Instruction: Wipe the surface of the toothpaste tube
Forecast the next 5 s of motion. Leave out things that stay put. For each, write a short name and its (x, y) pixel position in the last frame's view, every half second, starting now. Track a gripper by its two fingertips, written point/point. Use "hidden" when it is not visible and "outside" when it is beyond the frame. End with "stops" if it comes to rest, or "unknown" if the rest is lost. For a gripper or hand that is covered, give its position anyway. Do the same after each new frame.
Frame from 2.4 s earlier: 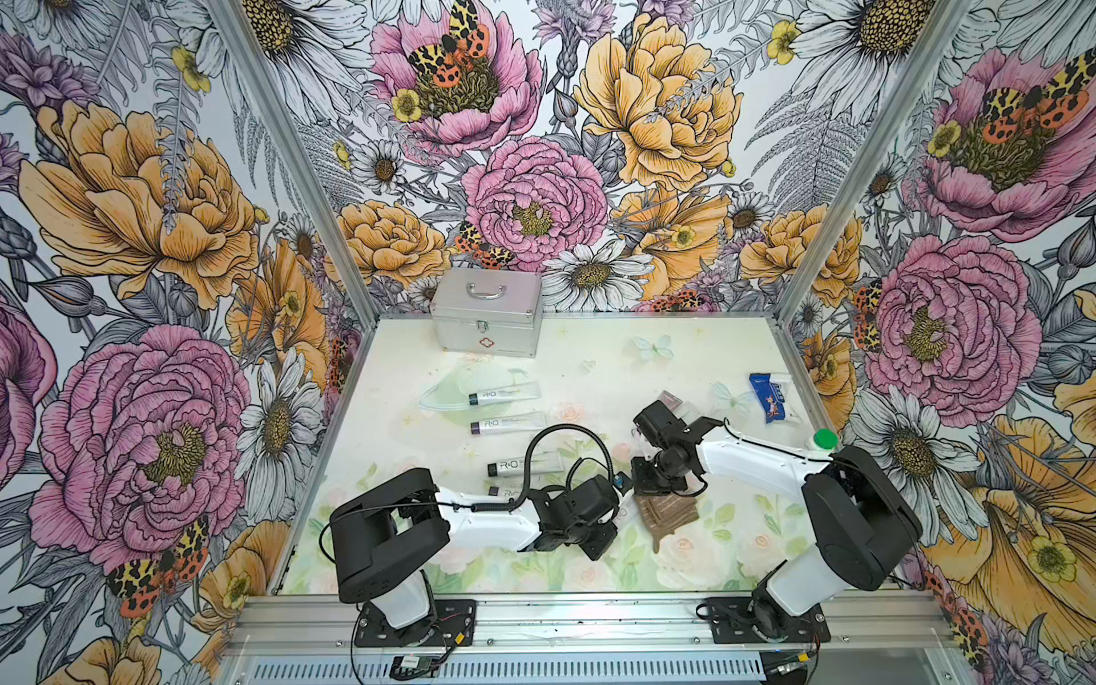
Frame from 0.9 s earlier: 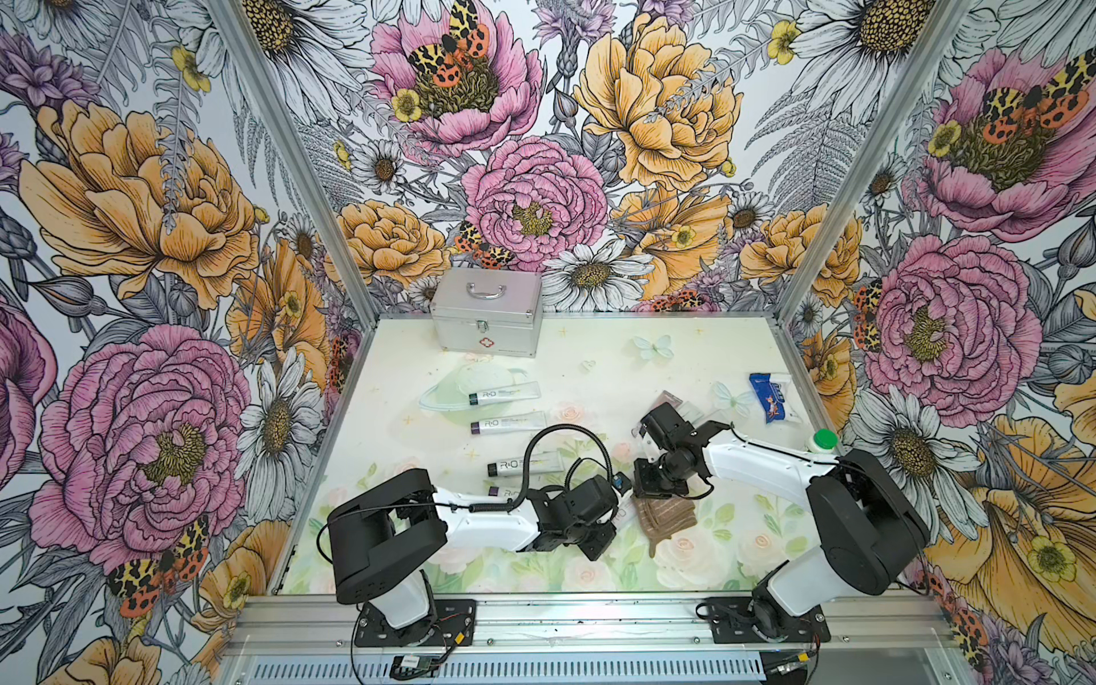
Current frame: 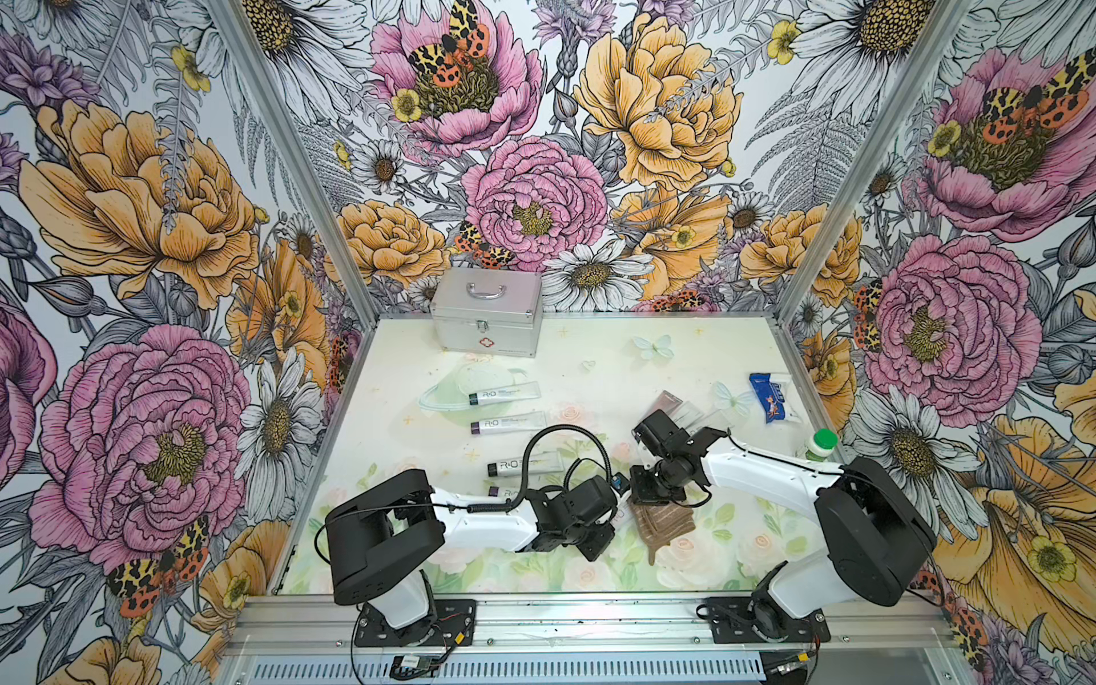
brown cloth: (661, 519) (682, 507) (661, 519) (671, 510) (666, 513) (661, 522) (682, 510) (695, 522) stops
white toothpaste tube with red cap: (625, 510) (625, 510) (625, 510) (625, 510) (623, 510) (621, 510) (615, 503) (594, 456) (609, 439) (623, 422) (637, 406)
left gripper: (596, 521)/(608, 533) (596, 521)/(608, 533) (596, 521)/(608, 533) (596, 521)/(608, 533) (596, 521)/(608, 533) (592, 520)/(604, 532) (586, 515)/(598, 527) (574, 466)/(586, 476) (581, 447)/(593, 459) (587, 428)/(601, 442) (594, 409)/(608, 425)
right gripper: (637, 491)/(641, 503) (654, 481)/(658, 493) (637, 491)/(641, 503) (647, 483)/(650, 495) (640, 487)/(643, 499) (633, 493)/(637, 505) (656, 483)/(659, 495) (671, 490)/(675, 502) stops

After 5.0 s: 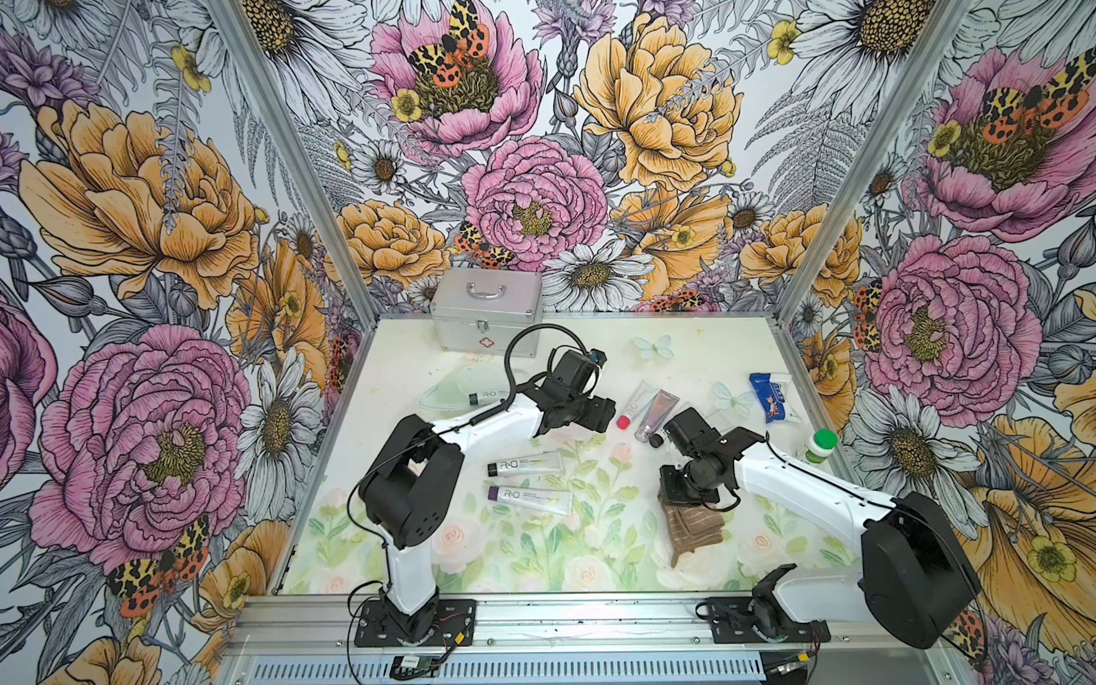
brown cloth: (692, 524) (688, 527) (685, 526) (683, 524) (683, 524) (683, 522) (684, 518) (686, 514) (688, 510) (683, 503) (671, 497)
white toothpaste tube with purple cap: (529, 498) (529, 498) (529, 498) (529, 498) (537, 502) (573, 505) (600, 506) (613, 507) (625, 508) (624, 506) (616, 502)
left gripper: (594, 409)/(608, 425) (555, 441)/(563, 457) (529, 483)/(528, 503) (531, 488)/(529, 509) (531, 503)/(541, 514) (559, 511)/(572, 518) (583, 512)/(596, 521) (592, 515)/(605, 525) (601, 518)/(613, 529) (597, 517)/(609, 529) (587, 515)/(599, 527)
right gripper: (666, 491)/(670, 503) (662, 494)/(665, 506) (658, 493)/(661, 505) (658, 491)/(661, 503) (658, 491)/(661, 503) (659, 490)/(662, 502) (661, 488)/(665, 500) (665, 484)/(668, 496) (668, 481)/(672, 493) (664, 473)/(667, 485) (651, 467)/(654, 479)

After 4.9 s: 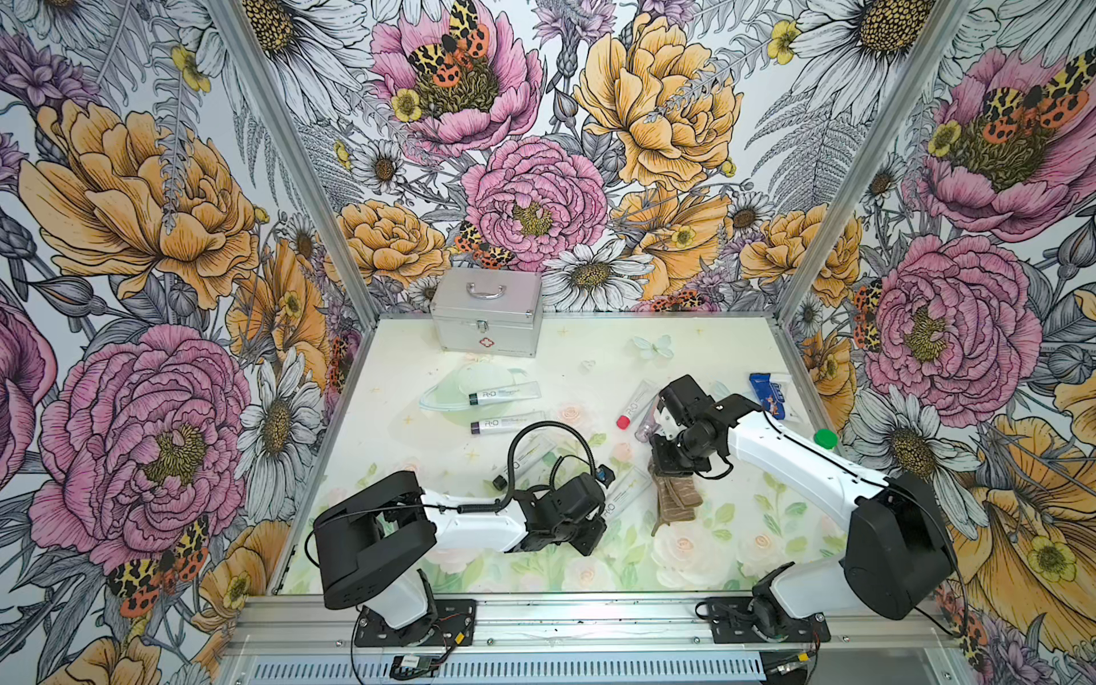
brown cloth: (675, 495) (662, 500) stops
right gripper: (656, 464)/(659, 476) (639, 473)/(642, 485) (634, 473)/(638, 485) (631, 475)/(634, 487) (636, 472)/(639, 484) (629, 484)/(632, 496) (633, 480)/(636, 492) (626, 482)/(630, 494) (628, 482)/(632, 494) stops

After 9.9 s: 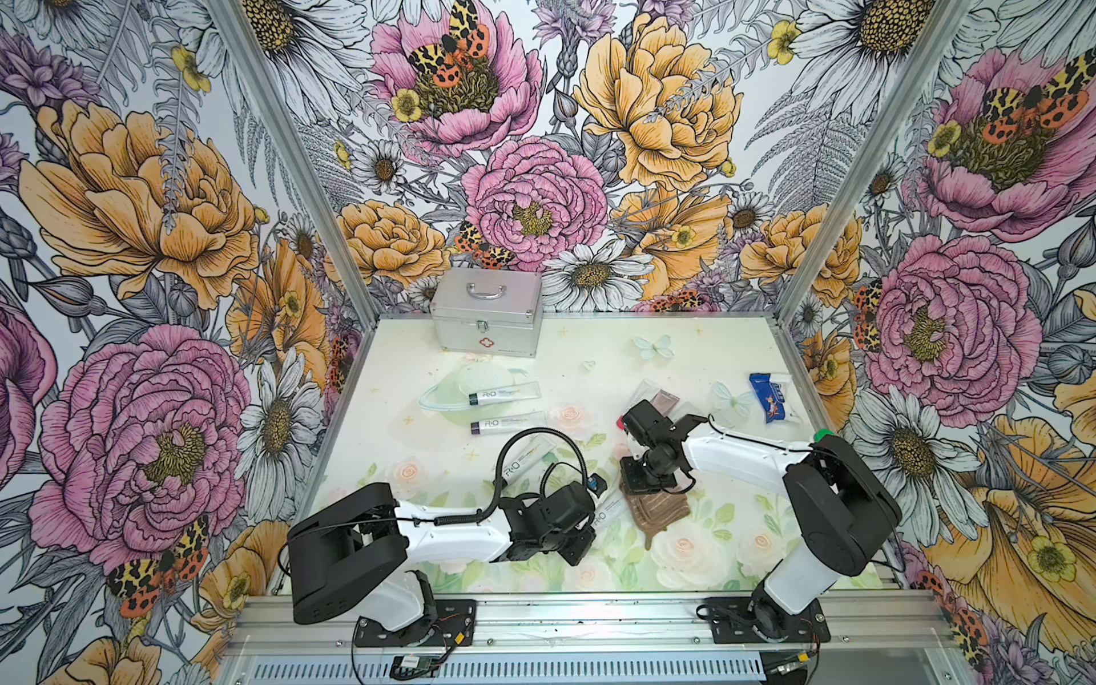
brown cloth: (656, 505) (656, 509) (659, 509) (651, 522) (659, 521) (661, 499) (649, 498) (643, 504) (665, 501) (680, 519) (684, 530)
white toothpaste tube with purple cap: (605, 509) (605, 509) (604, 509) (603, 509) (603, 506) (603, 503) (603, 503) (603, 503) (600, 501) (591, 474) (585, 452)
left gripper: (577, 524)/(589, 536) (577, 524)/(589, 536) (577, 524)/(589, 536) (576, 523)/(588, 535) (575, 520)/(587, 532) (575, 519)/(587, 531) (575, 519)/(587, 531) (575, 519)/(587, 531) (571, 516)/(583, 528) (567, 489)/(579, 500) (568, 458)/(580, 468)
right gripper: (628, 483)/(632, 495) (631, 484)/(634, 496) (635, 485)/(638, 497) (623, 496)/(626, 508) (632, 494)/(635, 506) (637, 472)/(640, 484) (619, 475)/(623, 487) (615, 479)/(618, 491) (638, 477)/(641, 489) (650, 490)/(653, 502) (654, 499)/(658, 511)

